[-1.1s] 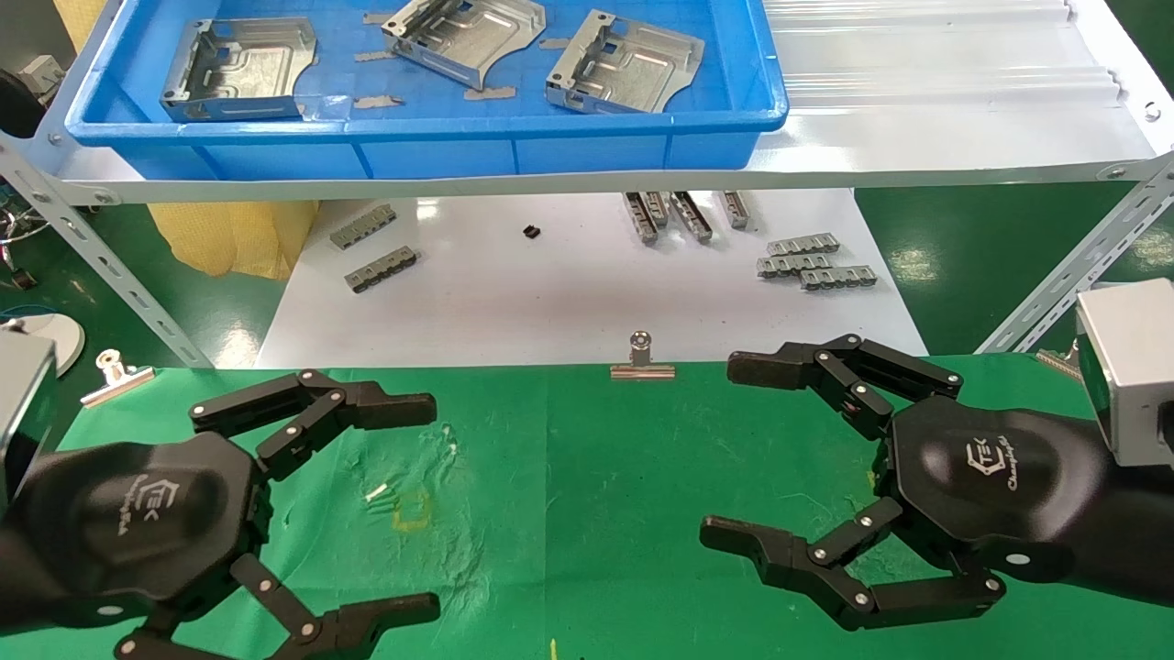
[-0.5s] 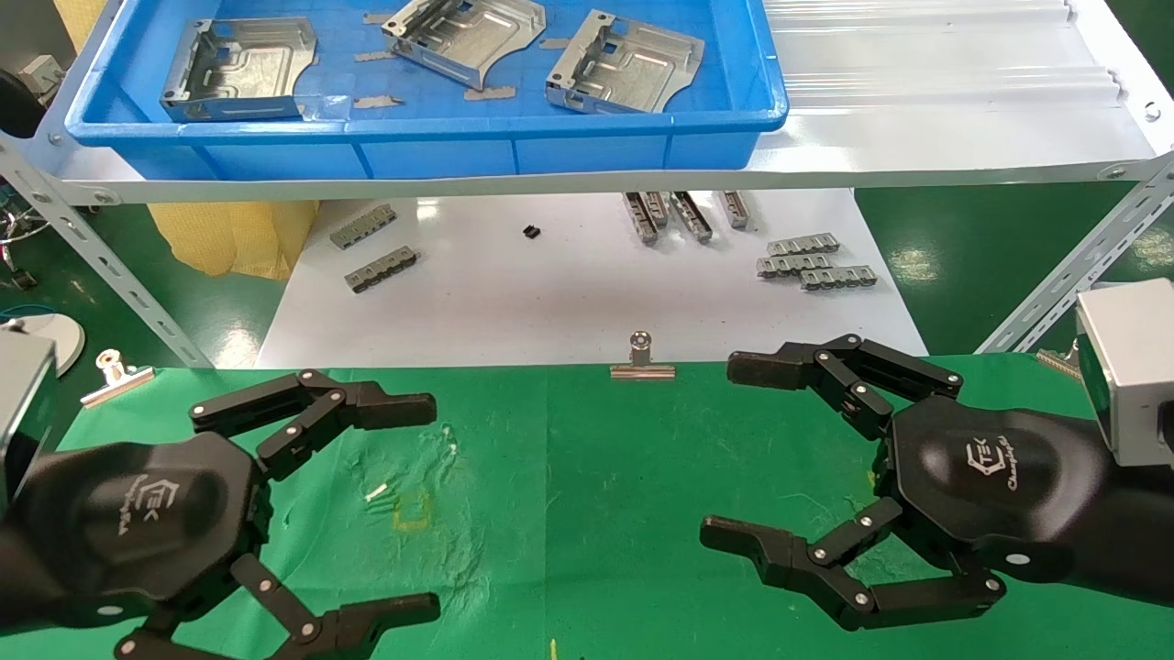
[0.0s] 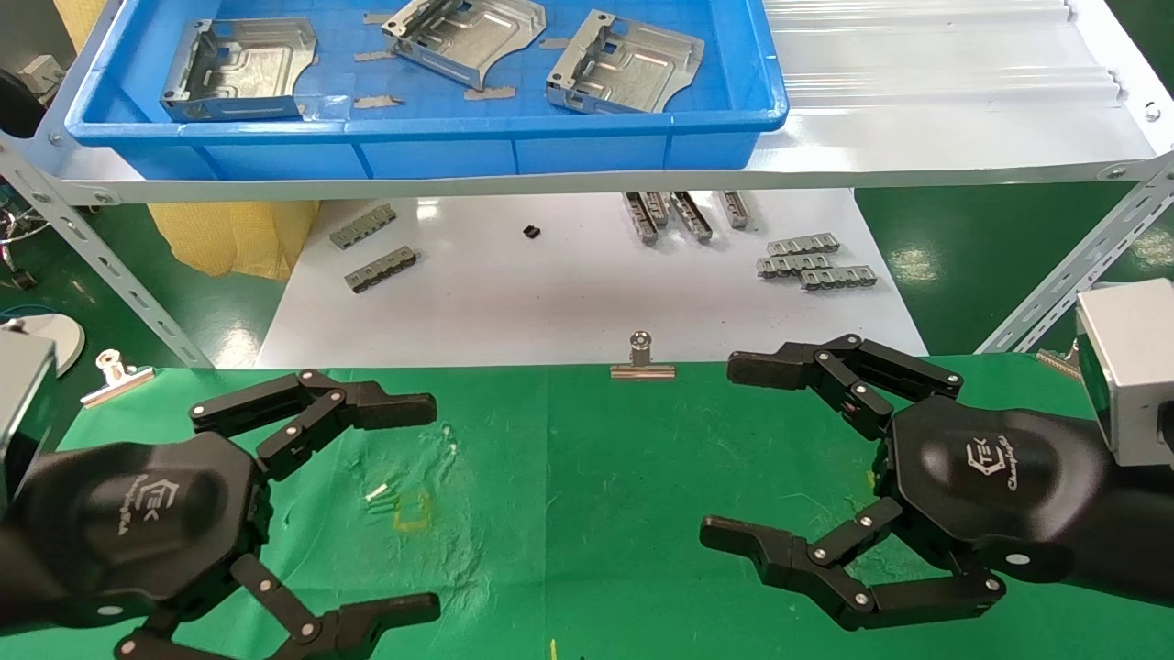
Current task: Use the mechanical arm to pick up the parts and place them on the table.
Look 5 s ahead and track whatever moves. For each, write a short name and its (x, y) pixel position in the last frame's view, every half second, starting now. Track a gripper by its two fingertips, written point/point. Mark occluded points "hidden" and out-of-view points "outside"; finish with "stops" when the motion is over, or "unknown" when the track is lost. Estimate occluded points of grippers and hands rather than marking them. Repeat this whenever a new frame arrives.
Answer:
silver metal bracket: (464, 35) (464, 35) (464, 35) (464, 35) (464, 35) (464, 35) (464, 35) (464, 35) (464, 35) hidden (477, 70)
robot's left gripper: (431, 586)/(430, 425) (431, 586)/(430, 425) (431, 586)/(430, 425) (436, 557)/(432, 400) (464, 155)/(417, 70) outside (458, 9)/outside (451, 16)/outside outside outside (454, 28)/(447, 14)
robot's right gripper: (770, 510)/(779, 383) (764, 502)/(773, 388) (750, 476)/(758, 403) (745, 448)/(747, 425) (745, 439)/(745, 433) (745, 439)/(745, 433) (744, 442)/(746, 430) (746, 463)/(752, 413) (758, 493)/(767, 392) (769, 509)/(778, 384) (770, 511)/(779, 383)

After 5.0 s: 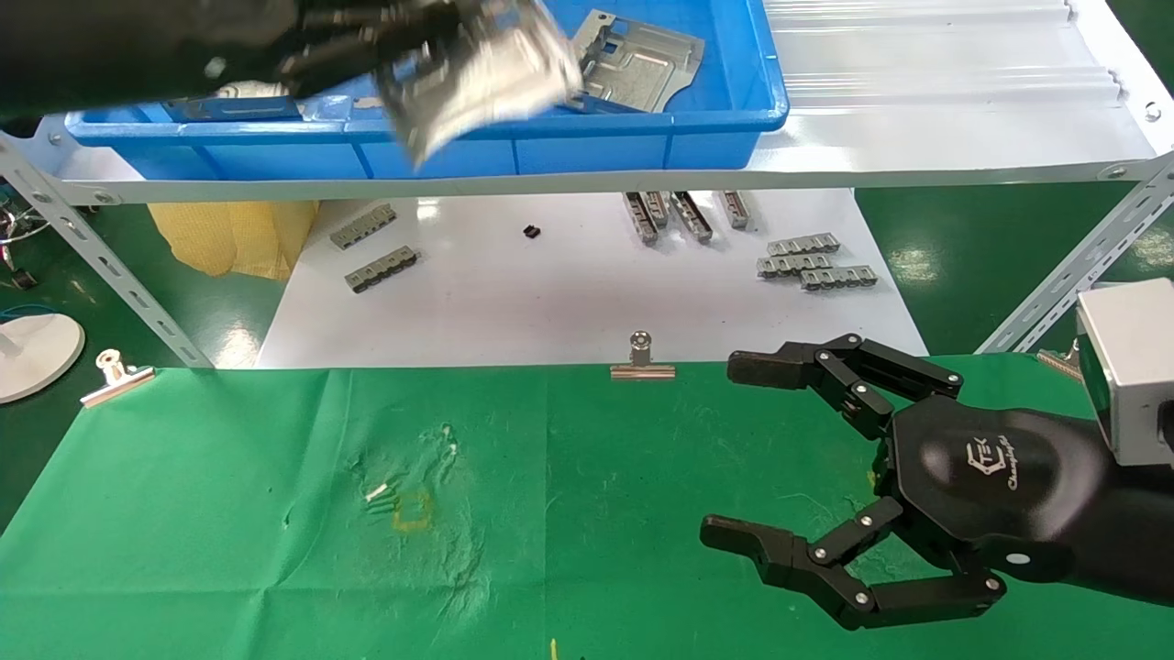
silver metal bracket: (477, 70) (418, 361) (398, 515) stops
robot's left gripper: (454, 28)/(447, 14) (424, 281)/(422, 266) (414, 445)/(415, 431) (418, 461)/(419, 446) (419, 430)/(414, 395) (413, 424)/(396, 362) (417, 427)/(396, 349) (423, 427)/(401, 339) (426, 450)/(407, 347) (429, 525)/(421, 389) (432, 607)/(432, 436)

